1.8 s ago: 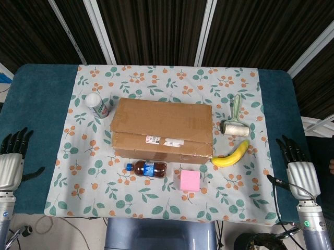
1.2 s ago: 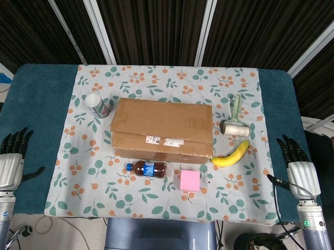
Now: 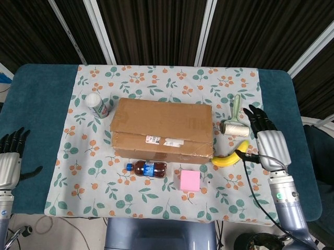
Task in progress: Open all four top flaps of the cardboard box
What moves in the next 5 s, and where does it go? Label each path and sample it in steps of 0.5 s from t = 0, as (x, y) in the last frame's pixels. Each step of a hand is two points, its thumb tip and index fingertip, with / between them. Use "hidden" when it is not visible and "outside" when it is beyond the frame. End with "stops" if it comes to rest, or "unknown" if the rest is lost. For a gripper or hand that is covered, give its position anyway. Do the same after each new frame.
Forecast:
brown cardboard box: (162, 130) (162, 130) (162, 130) (162, 130) (162, 129) (163, 124) (162, 128) stops
left robot hand: (42, 167)/(30, 130) (42, 166)/(28, 129) (42, 165)/(27, 128) (43, 164)/(27, 127) (43, 164)/(28, 127) (43, 164)/(27, 127) (44, 165)/(28, 128) (46, 165)/(34, 127) (58, 153)/(54, 120) (89, 128)/(101, 101) (125, 115)/(141, 92)
right robot hand: (235, 151)/(243, 108) (213, 150)/(218, 109) (199, 147)/(202, 107) (199, 135)/(200, 98) (208, 105)/(211, 70) (216, 79)/(223, 44) (224, 79)/(233, 45) (248, 118)/(263, 82) (270, 155)/(289, 117) (279, 162)/(298, 124) (284, 159)/(306, 121)

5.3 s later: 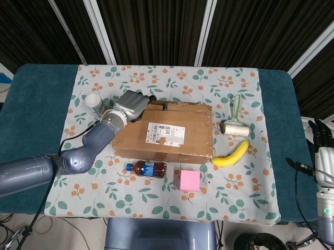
brown cardboard box: (162, 130) (162, 130) (163, 130) (163, 131) (162, 134) (162, 141) stops
left robot hand: (140, 118)/(156, 98) (144, 121)/(159, 106) (146, 120)/(159, 105) (149, 127)/(165, 114) (148, 153)/(168, 141) (138, 174)/(159, 157) (104, 150)/(117, 114) (49, 150)/(39, 113) (43, 155)/(28, 121) (45, 156)/(30, 122) (46, 157)/(32, 123)
right robot hand: (286, 158)/(309, 121) (286, 158)/(308, 121) (282, 159)/(304, 122) (280, 160)/(301, 123) (278, 161)/(299, 124) (278, 161)/(299, 124) (277, 159)/(295, 121) (259, 144)/(264, 107) (203, 119)/(188, 102) (169, 132)/(160, 120) (165, 134)/(154, 122)

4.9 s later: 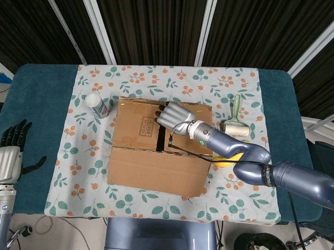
brown cardboard box: (162, 141) (162, 141) (162, 141) (162, 141) (162, 140) (161, 139) (163, 138) (167, 138) (168, 137) (168, 137) (170, 137)
right robot hand: (166, 134)/(156, 121) (160, 137)/(148, 126) (163, 137)/(153, 127) (169, 135)/(159, 127) (174, 131)/(163, 121) (179, 127)/(167, 114) (185, 122)/(173, 108) (191, 117)/(178, 104) (197, 115)/(185, 103) (209, 112)/(197, 97) (229, 109)/(220, 94)

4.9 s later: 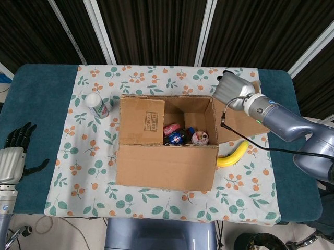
left robot hand: (49, 159)/(37, 125) (50, 159)/(37, 125) (50, 158)/(41, 124) (67, 145)/(68, 110) (113, 126)/(136, 101) (156, 122)/(177, 107) (168, 132)/(185, 121) (168, 134)/(183, 125) (163, 132)/(179, 122) (154, 128)/(173, 116) (137, 126)/(155, 114)
right robot hand: (225, 110)/(215, 95) (247, 108)/(240, 92) (273, 118)/(261, 84) (294, 156)/(306, 122) (295, 158)/(312, 126) (297, 157)/(316, 126) (298, 157)/(317, 126) (298, 157)/(317, 126) (296, 158)/(315, 126) (293, 159)/(311, 127) (292, 159)/(310, 128)

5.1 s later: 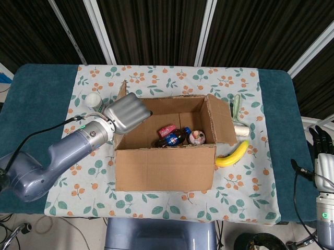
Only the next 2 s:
left robot hand: (133, 126)/(151, 114) (110, 128)/(127, 113) (80, 136)/(96, 121) (65, 143)/(78, 125) (61, 137)/(72, 107)

